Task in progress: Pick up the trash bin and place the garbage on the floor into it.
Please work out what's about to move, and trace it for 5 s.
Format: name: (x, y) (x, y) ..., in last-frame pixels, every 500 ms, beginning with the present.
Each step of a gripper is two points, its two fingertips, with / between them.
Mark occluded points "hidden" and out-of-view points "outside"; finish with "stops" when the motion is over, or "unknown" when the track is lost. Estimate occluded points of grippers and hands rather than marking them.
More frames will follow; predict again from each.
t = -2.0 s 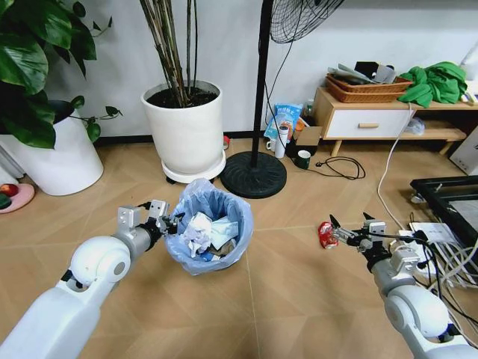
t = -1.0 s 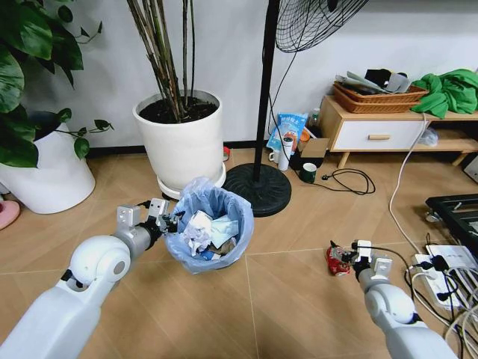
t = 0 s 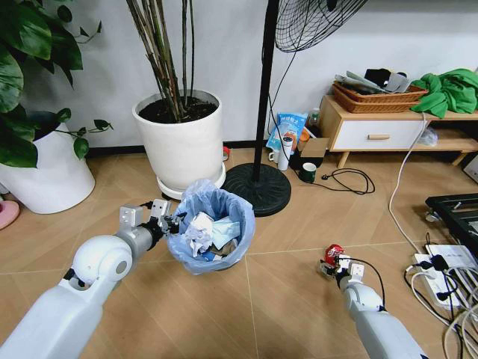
crushed red cola can: (335, 259) (335, 259) (336, 257) (342, 209) (288, 184) (231, 172) (224, 193) (216, 214) (211, 222) stops
robot's right gripper: (341, 263)/(322, 260) (333, 263)/(326, 262) (330, 263)/(330, 263) (337, 220)/(337, 220) (288, 168)/(288, 168) (219, 184)/(219, 184) (218, 205)/(213, 210) (228, 196)/(211, 212) (264, 176)/(240, 189) (328, 174)/(298, 181) (346, 199)/(314, 206)

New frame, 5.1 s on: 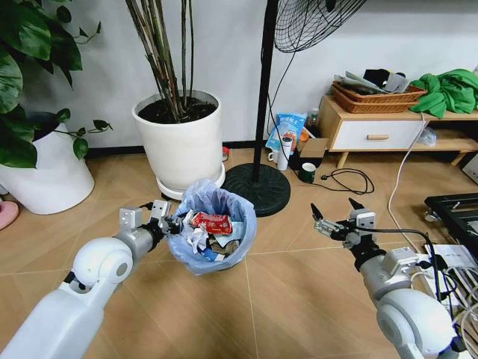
robot's right gripper: (347, 200)/(315, 205) (347, 197)/(314, 203) (342, 199)/(310, 205) (339, 201)/(307, 207) (338, 201)/(306, 208) (337, 203)/(305, 209) (337, 203)/(306, 210) stops

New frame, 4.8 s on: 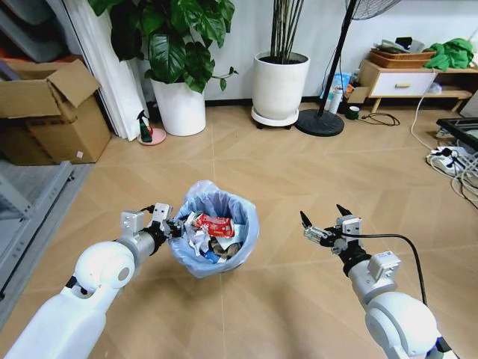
trash bin with blue liner: (214, 230) (214, 231) (217, 229) (218, 230) (217, 230) (216, 230) (206, 236) (185, 249) (169, 264) (170, 270) (174, 270)
crushed red cola can: (213, 226) (214, 227) (217, 224) (217, 225) (217, 226) (215, 226) (206, 230) (185, 242) (168, 252) (168, 257) (172, 256)
robot's left gripper: (187, 218)/(187, 218) (187, 218)/(187, 218) (189, 217)/(189, 217) (191, 218)/(191, 218) (191, 218)/(191, 218) (190, 218)/(190, 218) (186, 218)/(186, 218) (159, 229)/(159, 229) (141, 253)/(141, 253) (139, 262)/(139, 262) (147, 261)/(147, 261)
robot's right gripper: (335, 206)/(304, 213) (334, 208)/(303, 215) (339, 213)/(308, 220) (352, 218)/(320, 222) (353, 215)/(321, 220) (354, 215)/(322, 219) stops

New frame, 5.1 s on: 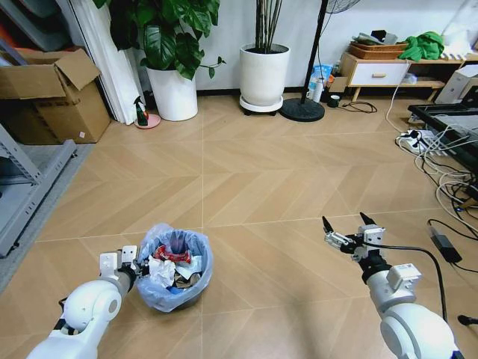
crushed red cola can: (173, 255) (170, 254) (171, 257) (171, 257) (171, 257) (171, 257) (170, 257) (169, 257) (168, 257) (163, 258) (163, 258)
robot's left gripper: (148, 260)/(148, 260) (147, 260)/(147, 260) (144, 261)/(152, 260) (134, 261)/(157, 259) (127, 245)/(155, 240) (89, 229)/(125, 223) (92, 239)/(131, 232) (99, 241)/(137, 235) (107, 242)/(144, 237) (101, 243)/(139, 236) (113, 240)/(149, 234)
robot's right gripper: (358, 214)/(325, 218) (359, 214)/(327, 218) (360, 214)/(327, 218) (358, 214)/(326, 218) (360, 211)/(327, 214) (379, 225)/(343, 224) (388, 228)/(349, 227) stops

